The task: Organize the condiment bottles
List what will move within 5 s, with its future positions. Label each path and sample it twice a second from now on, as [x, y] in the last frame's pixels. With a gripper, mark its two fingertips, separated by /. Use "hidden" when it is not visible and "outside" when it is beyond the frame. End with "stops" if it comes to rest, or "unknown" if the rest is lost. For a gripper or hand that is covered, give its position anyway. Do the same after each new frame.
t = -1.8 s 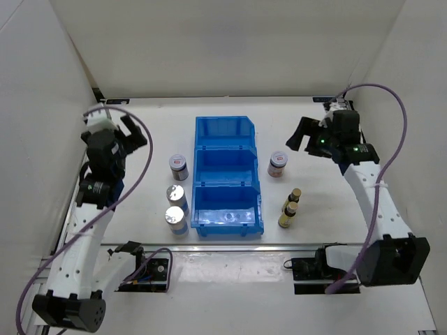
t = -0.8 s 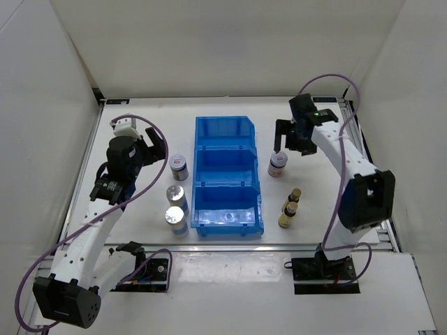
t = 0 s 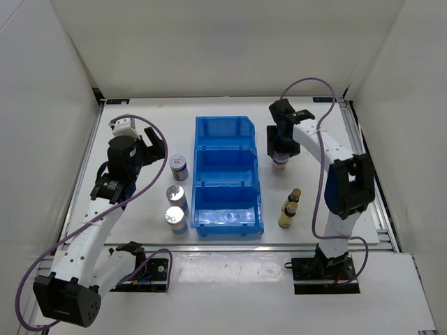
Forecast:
white-lidded spice jar: [281, 159] [254, 165] [251, 192] [246, 204] [243, 207] stops
white-lidded spice jar: [179, 167] [179, 167] [179, 167] [179, 167] [179, 167] [179, 167] [176, 154] [177, 137] [203, 169] [221, 194] [223, 202]
robot's left gripper: [140, 148]/[163, 142] [140, 148]/[163, 142] [142, 154]/[165, 148] [143, 155]/[166, 148] [158, 158]/[180, 155] [165, 161]/[186, 158] [168, 164]/[184, 162] [165, 130]/[182, 128] [195, 153]/[209, 160] [216, 179]/[230, 187] [220, 189]/[234, 196]
robot's right gripper: [273, 156]/[289, 155] [246, 158]/[264, 152] [249, 200]/[265, 193] [236, 206]/[251, 199] [237, 181]/[262, 172] [256, 173]/[283, 164] [258, 176]/[285, 167] [265, 174]/[293, 167] [268, 171]/[296, 165] [274, 168]/[303, 163] [280, 168]/[310, 165]

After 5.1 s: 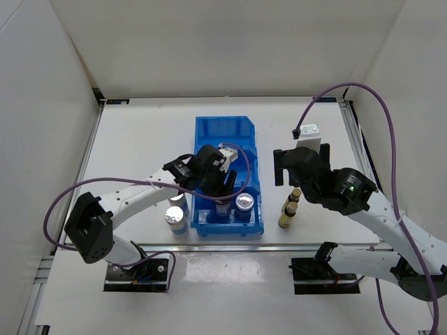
small yellow-label bottle: [291, 201] [291, 201] [291, 201] [291, 201] [291, 201] [294, 200] [284, 160] [249, 151] [243, 162] stops
robot's left gripper: [217, 191]/[231, 198] [210, 193]/[231, 200] [195, 150]/[219, 158] [141, 164]/[167, 165] [144, 163]/[170, 163] [145, 163]/[170, 163] [144, 163]/[170, 162] [144, 163]/[170, 162] [141, 164]/[167, 163] [126, 162]/[152, 160] [119, 162]/[145, 159]
robot's right gripper: [280, 169]/[311, 165] [282, 174]/[311, 173] [285, 186]/[312, 186] [284, 197]/[308, 197] [286, 195]/[298, 195] [291, 195]/[300, 195] [285, 151]/[294, 151] [245, 145]/[253, 144] [239, 155]/[248, 153] [250, 133]/[277, 129] [290, 181]/[314, 180]

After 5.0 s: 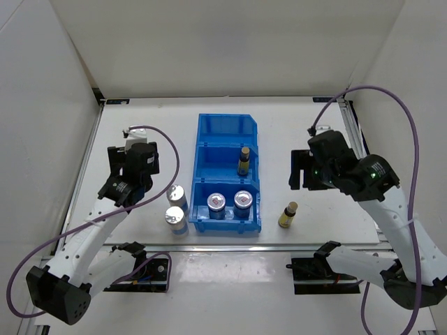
small yellow-label bottle: [288, 215] [288, 215] [288, 215] [285, 215] [287, 200] [266, 159] [237, 153] [226, 159] [220, 164] [218, 170] [221, 170]
robot's left gripper: [119, 162]/[145, 159] [120, 162]/[146, 159] [125, 163]/[151, 161] [124, 163]/[151, 160] [126, 163]/[153, 160] [127, 163]/[154, 160] [129, 164]/[156, 161] [138, 165]/[164, 165] [152, 169]/[176, 171] [160, 167]/[184, 173] [155, 166]/[180, 171]
robot's right gripper: [290, 181]/[314, 180] [290, 202]/[309, 201] [284, 205]/[298, 204] [284, 204]/[292, 204] [288, 197]/[296, 197] [271, 143]/[279, 143] [229, 141]/[236, 139] [220, 147]/[226, 145] [212, 149]/[231, 141] [218, 144]/[242, 135] [207, 167]/[225, 157]

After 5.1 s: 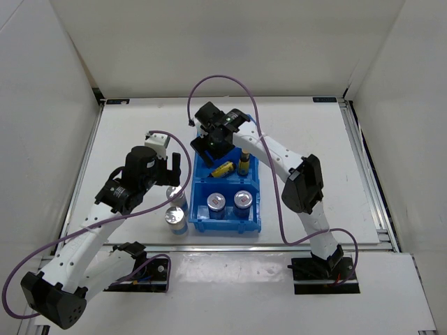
small yellow-label bottle: [221, 170] [221, 170] [221, 170] [221, 170] [223, 167] [211, 149] [209, 141] [211, 149] [217, 162] stops
robot's right gripper: [208, 166]/[222, 155] [213, 164]/[216, 150] [216, 173]/[215, 160] [213, 180]/[212, 171] [212, 176]/[212, 169] [205, 148]/[207, 139] [203, 142]/[205, 133] [206, 151]/[208, 142] [211, 162]/[213, 154] [209, 166]/[211, 158] [208, 173]/[212, 153]

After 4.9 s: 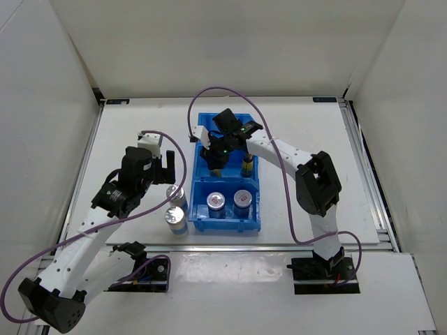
silver-capped shaker: [177, 199] [177, 199] [177, 199] [177, 199] [177, 199] [187, 129] [211, 114] [211, 122] [210, 126] stops
robot's left gripper: [147, 164]/[173, 167] [147, 164]/[173, 167] [165, 171]/[189, 176] [163, 188]/[187, 189] [168, 191]/[185, 192] [172, 128]/[191, 129] [203, 98]/[220, 100] [207, 115]/[223, 118] [203, 119]/[219, 120] [185, 114]/[208, 116] [154, 167]/[179, 165]
robot's right gripper: [209, 168]/[211, 160] [208, 155]/[215, 134] [236, 134]/[259, 117] [268, 181]/[290, 166] [286, 191]/[309, 175] [308, 201]/[336, 191] [315, 194]/[345, 190] [317, 196]/[347, 194] [310, 194]/[339, 190] [309, 193]/[338, 189] [305, 194]/[334, 188]

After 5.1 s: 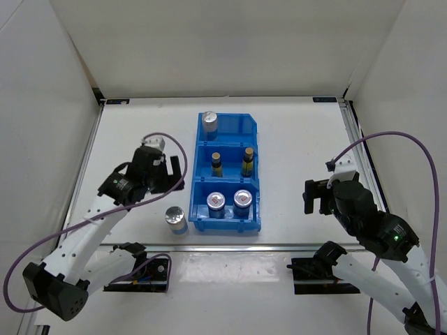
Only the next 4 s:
silver-capped shaker: [177, 221] [177, 222] [178, 213] [189, 163] [229, 104] [230, 124] [234, 124] stops
robot's left gripper: [159, 185]/[183, 182] [167, 214]/[190, 209] [168, 223]/[185, 218] [176, 155]/[195, 153] [230, 99]/[247, 101] [223, 121]/[238, 121] [223, 120]/[242, 118] [172, 104]/[199, 106] [131, 168]/[158, 171]
robot's right gripper: [304, 193]/[333, 188] [304, 193]/[332, 188] [304, 193]/[332, 188] [304, 193]/[332, 188] [305, 193]/[333, 188] [305, 193]/[333, 188] [304, 193]/[333, 188] [301, 195]/[329, 188] [296, 198]/[323, 188]

